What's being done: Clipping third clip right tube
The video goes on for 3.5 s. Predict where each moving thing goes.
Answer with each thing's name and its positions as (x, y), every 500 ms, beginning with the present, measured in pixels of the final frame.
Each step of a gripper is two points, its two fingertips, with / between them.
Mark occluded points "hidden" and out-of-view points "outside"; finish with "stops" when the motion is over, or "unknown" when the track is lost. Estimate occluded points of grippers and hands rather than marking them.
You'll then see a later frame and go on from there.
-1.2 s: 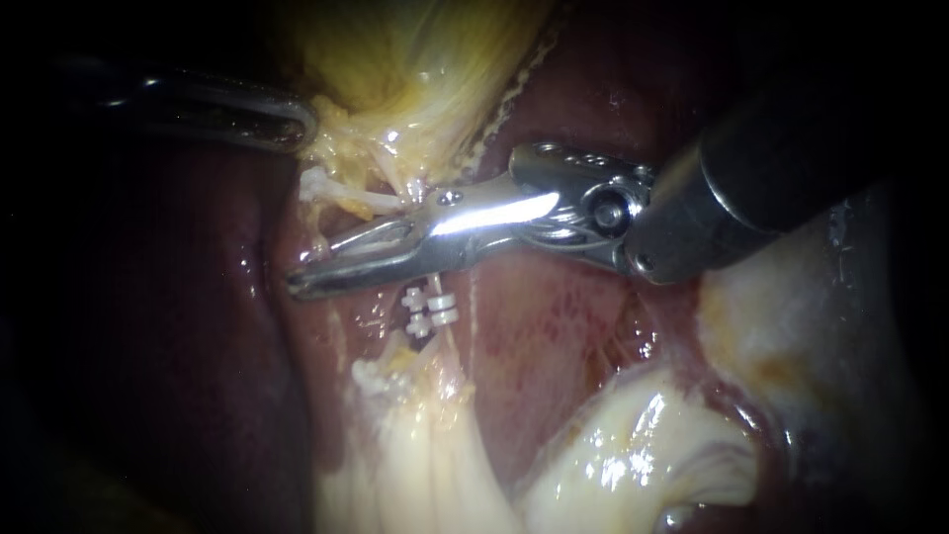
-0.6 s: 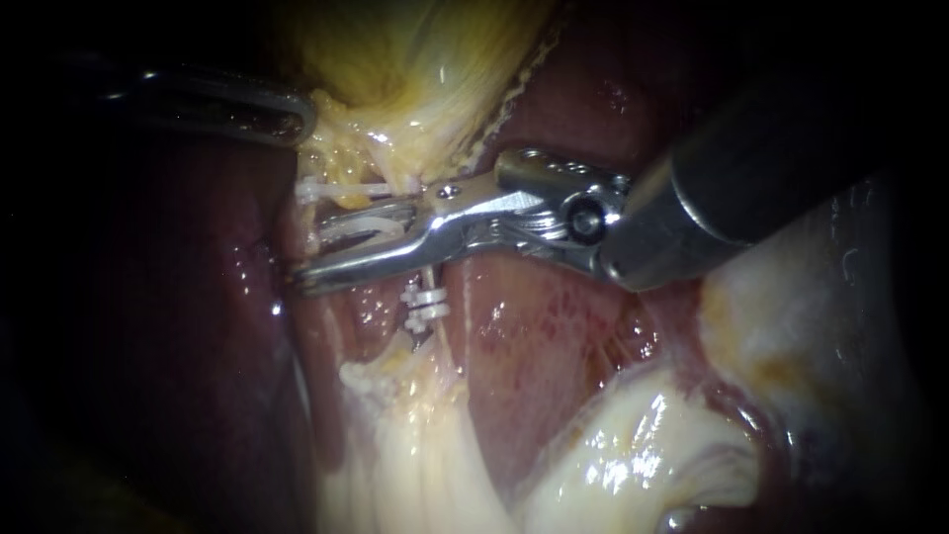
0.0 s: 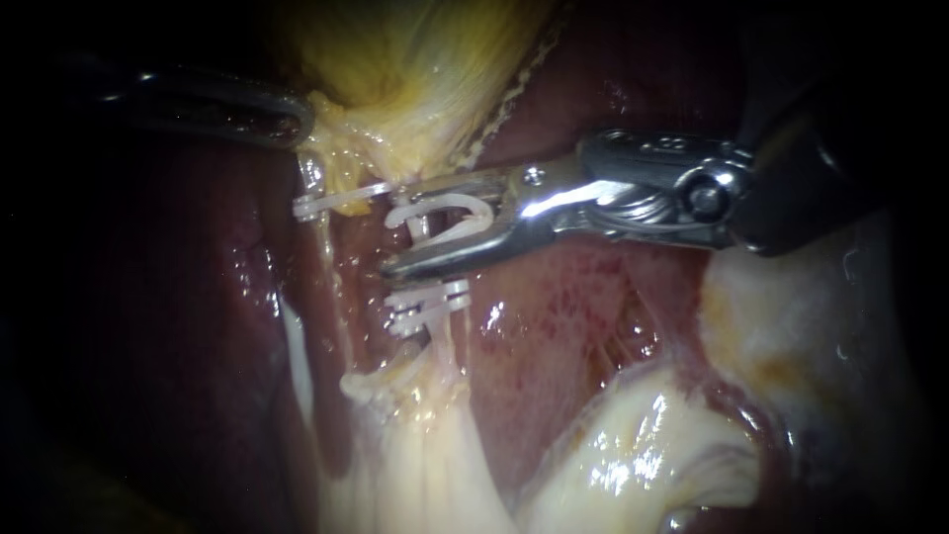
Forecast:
white surgical clip: (440, 231) (466, 232) (491, 233) (455, 245) (403, 249) (391, 239) (379, 229) (369, 221)
pale pink tissue tube: (427, 270) (425, 270) (423, 270) (421, 270) (420, 271) (415, 274) (410, 277) (406, 279)
right gripper: (396, 197)/(383, 271) (420, 200)/(411, 274) (443, 203)/(439, 276) (411, 217)/(403, 283) (351, 234)/(357, 288) (336, 230)/(343, 273) (321, 225)/(329, 259) (308, 221)/(317, 248)

